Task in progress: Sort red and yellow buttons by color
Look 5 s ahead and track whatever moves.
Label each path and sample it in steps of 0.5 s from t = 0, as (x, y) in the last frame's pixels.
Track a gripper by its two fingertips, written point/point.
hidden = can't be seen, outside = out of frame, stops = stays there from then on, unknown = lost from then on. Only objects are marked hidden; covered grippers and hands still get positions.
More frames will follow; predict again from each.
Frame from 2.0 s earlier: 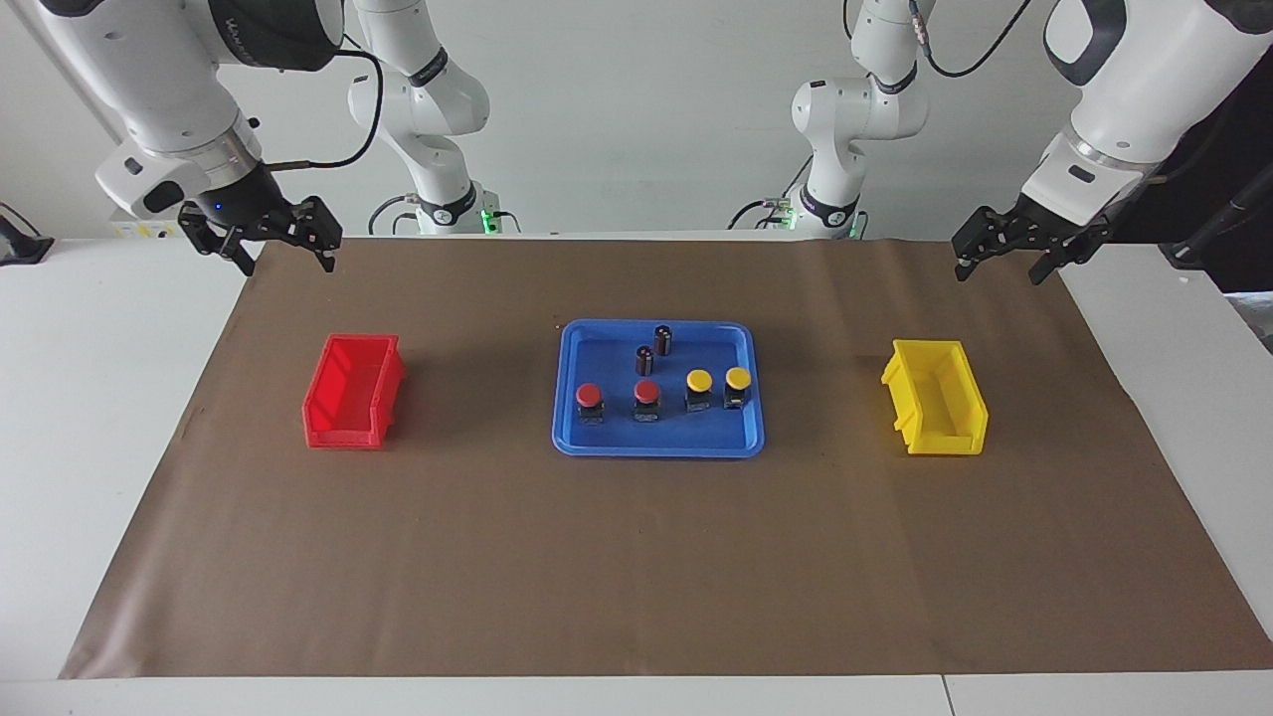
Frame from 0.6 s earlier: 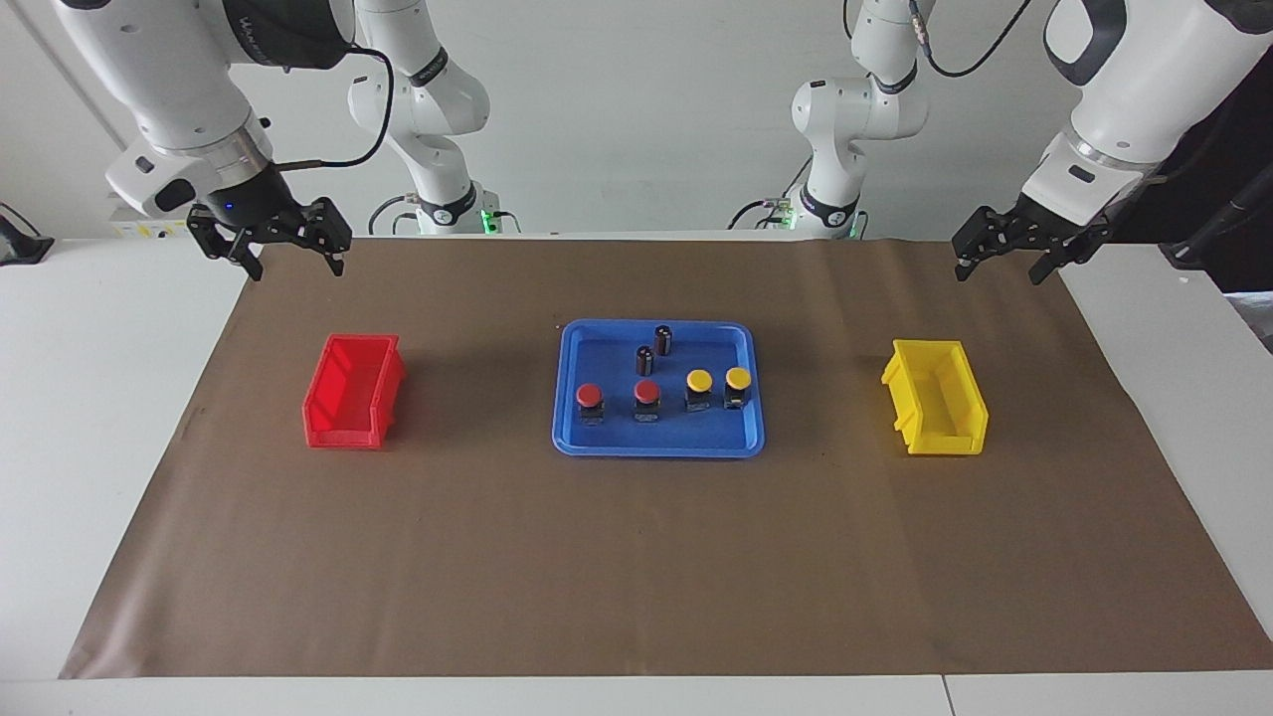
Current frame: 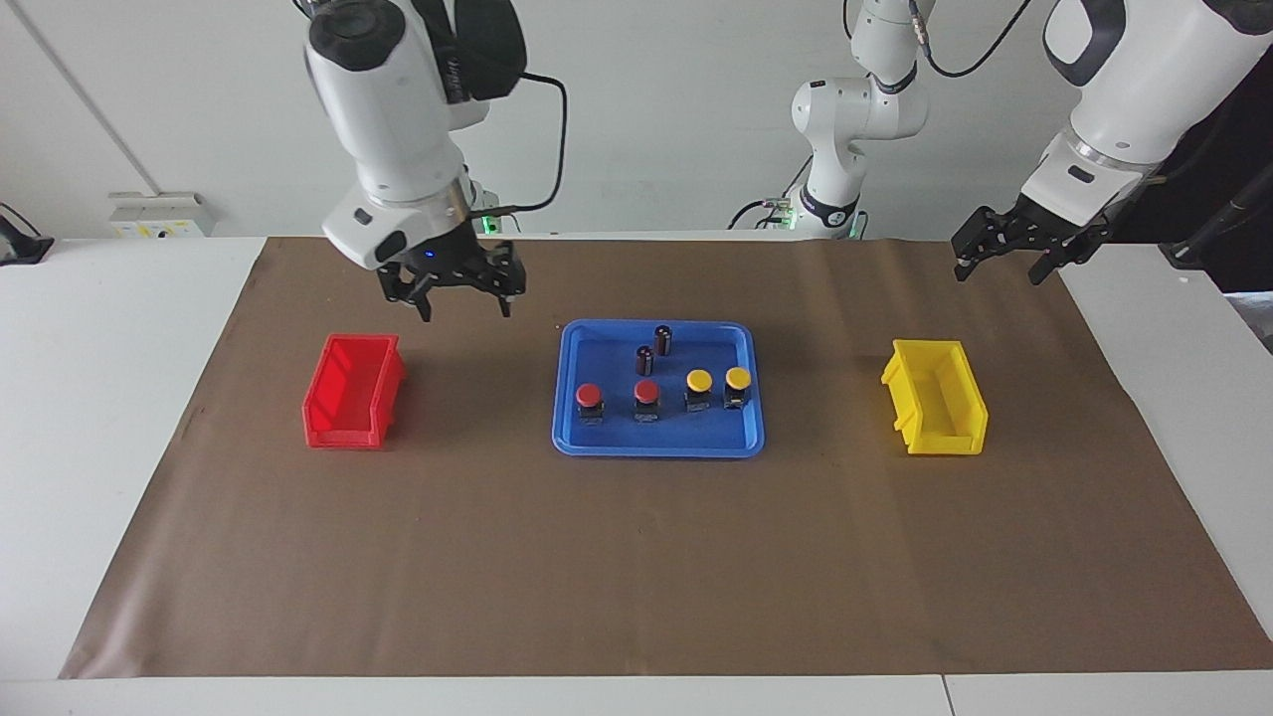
red push button: (589, 402) (589, 402) (589, 402) (589, 402) (582, 400) (454, 371) (338, 356) (351, 365) (357, 371) stops
robot's left gripper: (964, 276)/(1033, 279) (964, 276)/(1033, 279) (964, 276)/(1033, 279) (964, 276)/(1033, 278) (964, 276)/(1033, 278) (913, 322)/(976, 318) (772, 361)/(814, 352) (733, 380)/(768, 371) (725, 381)/(759, 373) (726, 385)/(756, 378) (733, 375)/(755, 369)
robot's right gripper: (434, 318)/(507, 314) (583, 389)/(644, 388) (573, 402)/(623, 403) (570, 401)/(613, 401) (575, 397)/(599, 397) (453, 367)/(481, 364) (319, 350)/(345, 343) (337, 361)/(362, 354) (343, 369)/(367, 362) (325, 368)/(371, 355) (364, 349)/(431, 333)

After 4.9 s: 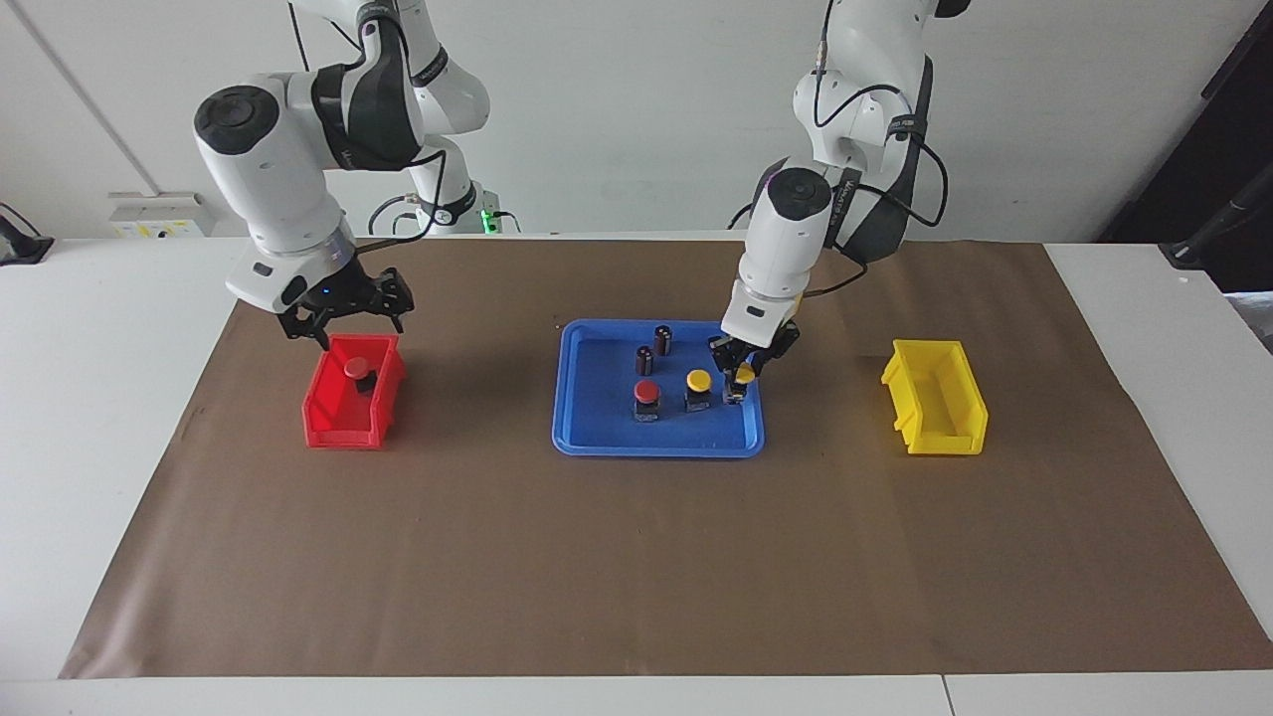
red push button: (646, 400) (646, 400) (646, 400) (646, 400) (605, 394) (475, 377) (367, 373) (341, 387) (348, 396) stops
yellow push button: (740, 384) (806, 364) (925, 355) (941, 364) (937, 372) stops
robot's left gripper: (731, 380)/(752, 374) (804, 359)/(828, 355) (932, 344)/(956, 341) (940, 357)/(964, 354) (935, 371)/(956, 368) (924, 374)/(945, 371) (925, 376)/(957, 371) (960, 329)/(1022, 325) (950, 275)/(1019, 273) (732, 355)/(789, 349) (687, 390)/(740, 383)
robot's right gripper: (328, 346)/(395, 330) (561, 353)/(623, 346) (625, 381)/(678, 378) (624, 398)/(671, 395) (632, 401)/(657, 400) (537, 377)/(564, 374) (338, 376)/(366, 370) (322, 389)/(349, 383) (333, 399)/(359, 393) (333, 402)/(365, 394) (293, 372)/(358, 357)

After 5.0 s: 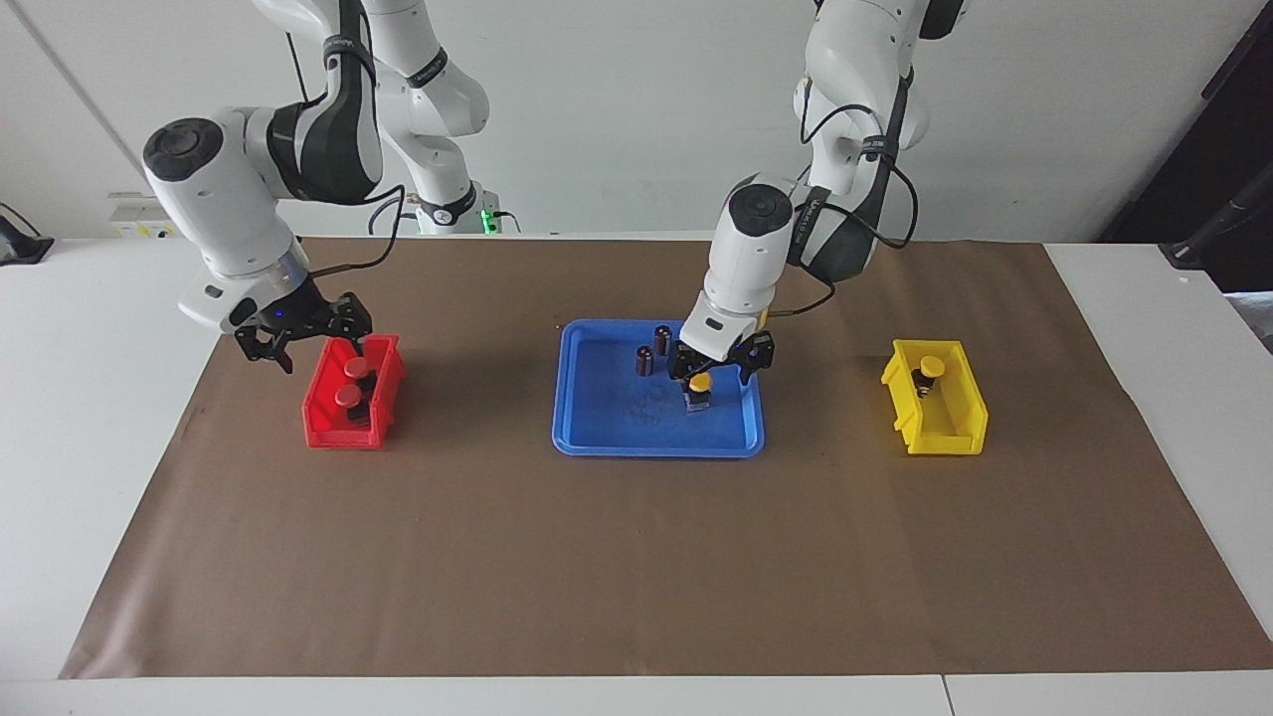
yellow push button: (698, 390) (698, 390) (698, 390) (727, 392) (859, 398) (938, 405) stops
robot's left gripper: (686, 389)/(739, 383) (676, 384)/(726, 378) (683, 388)/(715, 383) (710, 388)/(733, 384) (858, 392)/(883, 389) (943, 396)/(968, 395) (951, 401)/(976, 401) (935, 405)/(959, 405) (931, 405)/(970, 405) (963, 360)/(1026, 361) (979, 285)/(1049, 288)
robot's right gripper: (291, 367)/(357, 352) (244, 276)/(319, 271) (225, 275)/(300, 272) (229, 275)/(304, 272) (236, 275)/(311, 272) (245, 276)/(321, 271) stops

